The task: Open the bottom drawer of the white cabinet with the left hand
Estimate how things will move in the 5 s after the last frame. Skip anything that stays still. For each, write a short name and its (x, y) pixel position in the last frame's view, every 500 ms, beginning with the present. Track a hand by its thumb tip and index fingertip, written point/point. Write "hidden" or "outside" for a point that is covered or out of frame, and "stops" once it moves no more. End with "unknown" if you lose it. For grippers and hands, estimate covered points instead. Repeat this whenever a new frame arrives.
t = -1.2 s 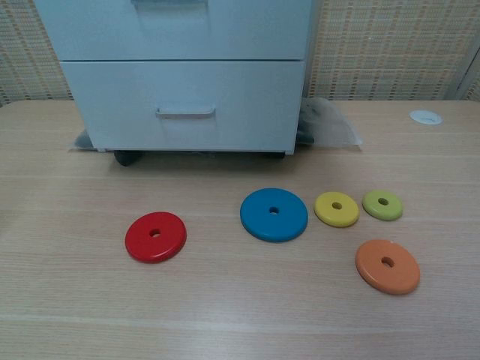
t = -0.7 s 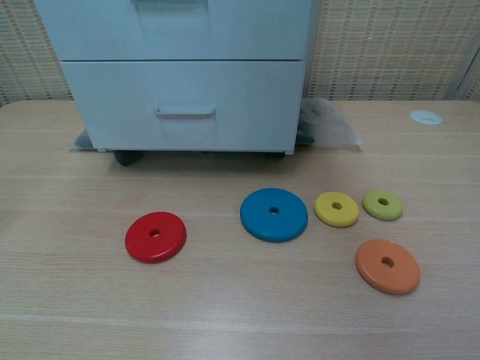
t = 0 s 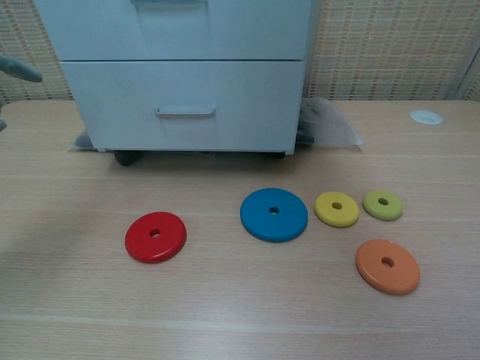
white drawer with handle: (187, 105) (187, 105) (187, 105) (187, 105) (187, 106) (185, 112) (181, 120) (179, 128) (176, 135) (175, 140) (175, 140)
left robot hand: (5, 124)/(41, 79) (92, 105)/(136, 87) (132, 112)/(169, 99) (144, 118)/(177, 107) (151, 122)/(183, 113) (150, 127)/(182, 122) (136, 140)/(174, 136) (126, 151)/(169, 149) (118, 164)/(165, 163) (109, 179)/(160, 178) (68, 162)/(121, 159)

